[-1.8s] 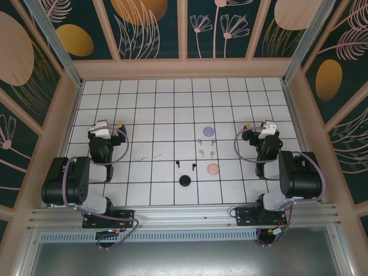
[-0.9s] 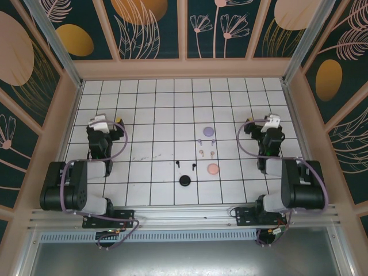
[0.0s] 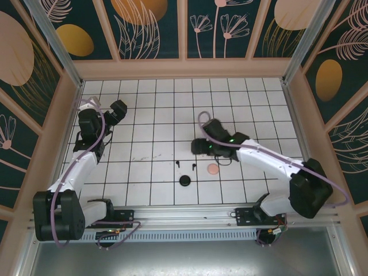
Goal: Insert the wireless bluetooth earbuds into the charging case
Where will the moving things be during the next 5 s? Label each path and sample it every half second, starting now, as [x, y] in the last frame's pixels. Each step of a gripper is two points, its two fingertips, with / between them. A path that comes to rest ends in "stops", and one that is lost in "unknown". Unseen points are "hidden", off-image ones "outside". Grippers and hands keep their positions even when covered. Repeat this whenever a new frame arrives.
black round charging case: [185, 181] [185, 181] [185, 181] [185, 181] [185, 181] hidden hidden [172, 107] [170, 108] [168, 108] [166, 108]
robot's left gripper: [109, 113]/[122, 103] [112, 123]/[123, 110] [113, 124]/[124, 112] [114, 124]/[125, 112] [114, 125]/[125, 113] [117, 126]/[128, 116] [138, 120]/[147, 117] [156, 116]/[164, 117] [161, 113]/[166, 114] [163, 112]/[166, 112] [162, 111]/[165, 111]
robot's right gripper: [196, 147]/[211, 148] [176, 173]/[191, 170] [176, 180]/[190, 176] [178, 182]/[192, 178] [180, 182]/[190, 179] [170, 157]/[179, 156] [180, 100]/[187, 106] [168, 103]/[174, 110] [163, 106]/[169, 113] stops

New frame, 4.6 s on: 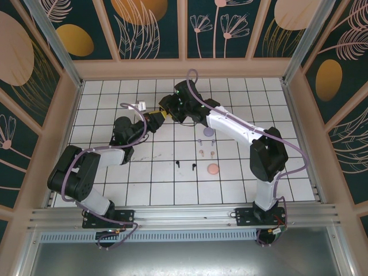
black round charging case: [167, 109] [166, 107] [164, 106] [163, 104] [164, 104] [168, 107] [172, 109] [173, 110] stops
robot's left gripper: [163, 112]/[166, 112] [162, 110]/[165, 110] [160, 108]/[162, 108] [159, 105]/[161, 105] [160, 104]/[161, 104] [166, 111]/[167, 111] [170, 112]/[171, 113] [171, 112]/[171, 113] stops
robot's right gripper: [161, 105]/[167, 112] [161, 104]/[166, 111] [159, 102]/[164, 109] [159, 98]/[163, 106] [168, 92]/[178, 107] [192, 104]/[205, 107] [180, 117]/[190, 114] [174, 114]/[183, 111] [180, 107]/[189, 106] [187, 116]/[194, 114] [182, 113]/[186, 111]

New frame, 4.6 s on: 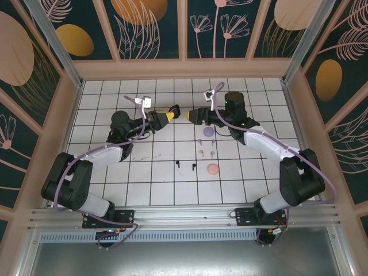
black round charging case: [174, 112] [174, 112] [175, 112] [176, 110] [178, 109] [179, 107] [186, 109] [188, 110] [183, 110] [178, 113] [176, 113]
robot's left gripper: [172, 114]/[173, 114] [172, 114]/[173, 114] [172, 114]/[173, 114] [172, 113]/[173, 114] [172, 113]/[173, 114] [166, 108]/[172, 111] [163, 94]/[175, 102] [175, 105]/[181, 110] [177, 113]/[181, 117] [177, 115]/[180, 118] [178, 116]/[179, 117]
robot's right gripper: [186, 114]/[193, 113] [181, 113]/[185, 112] [180, 114]/[183, 114] [179, 112]/[182, 112] [179, 112]/[179, 112] [184, 109]/[184, 109] [191, 106]/[192, 106] [195, 112]/[195, 112] [187, 110]/[188, 110] [183, 113]/[183, 112] [183, 112]/[183, 112]

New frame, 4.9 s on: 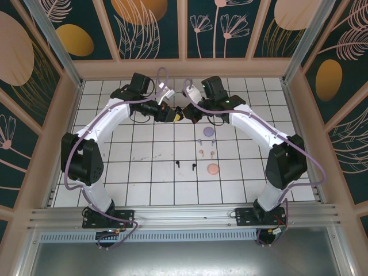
black round charging case: [178, 113] [167, 110] [156, 107] [145, 104] [139, 101] [133, 99] [132, 98] [132, 99] [137, 104] [148, 107] [157, 106]
robot's left gripper: [177, 116]/[179, 117] [176, 117]/[178, 119] [165, 115]/[167, 117] [143, 104]/[147, 105] [136, 101]/[139, 102] [134, 101]/[138, 102] [134, 101]/[137, 102] [134, 102]/[138, 103] [139, 107]/[142, 109] [149, 114]/[152, 117] [159, 106]/[162, 110]
robot's right gripper: [183, 113]/[183, 112] [186, 108]/[192, 103] [193, 124]/[202, 122] [178, 155]/[187, 154] [173, 158]/[180, 157] [174, 163]/[181, 162] [175, 164]/[180, 162] [177, 163]/[179, 162] [177, 142]/[179, 142] [184, 99]/[186, 99] [172, 94]/[174, 93]

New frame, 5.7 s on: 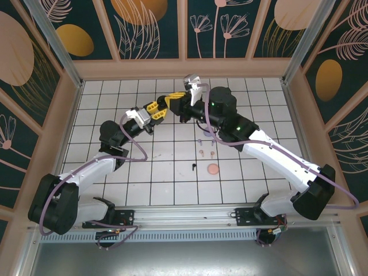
black round charging case: [163, 102] [164, 103] [163, 103] [163, 103] [163, 103] [162, 104] [161, 104] [159, 105] [157, 106] stops
black earbud: [164, 101] hidden hidden hidden hidden hidden [160, 105] [158, 106] [156, 108] stops
robot's left gripper: [163, 105]/[166, 109] [165, 106]/[168, 110] [164, 106]/[167, 110] [164, 106]/[167, 110] [164, 106]/[167, 110] [164, 105]/[167, 109] [162, 106]/[165, 110] [158, 108]/[161, 112] stops
robot's right gripper: [167, 99]/[169, 97] [164, 101]/[165, 100] [164, 101]/[166, 100] [163, 103]/[164, 102] [159, 107]/[165, 102] [171, 95]/[183, 90] [192, 133]/[202, 134] [192, 158]/[199, 160] [191, 160]/[198, 161] [192, 163]/[198, 164] [192, 164]/[197, 165]

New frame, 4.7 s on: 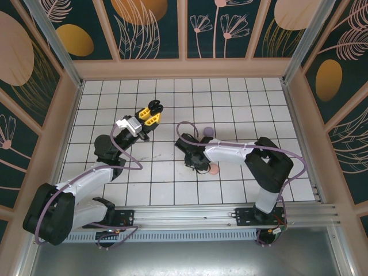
black round charging case: [155, 108] [155, 108] [155, 108] [158, 106] [161, 104] stops
black earbud: [155, 109] [155, 109] [155, 109] [157, 107] [160, 105] stops
robot's left gripper: [156, 109]/[159, 113] [156, 109]/[159, 113] [156, 109]/[159, 113] [157, 110]/[160, 114] [159, 107]/[162, 111] [164, 105]/[167, 109] stops
robot's right gripper: [192, 163]/[198, 165] [192, 164]/[197, 165] [193, 164]/[196, 165] [189, 149]/[192, 150] [187, 103]/[190, 103] [178, 85]/[182, 85] [171, 89]/[174, 88] [168, 96]/[171, 95] [168, 98]/[171, 97] [166, 97]/[169, 97] [164, 99]/[167, 99]

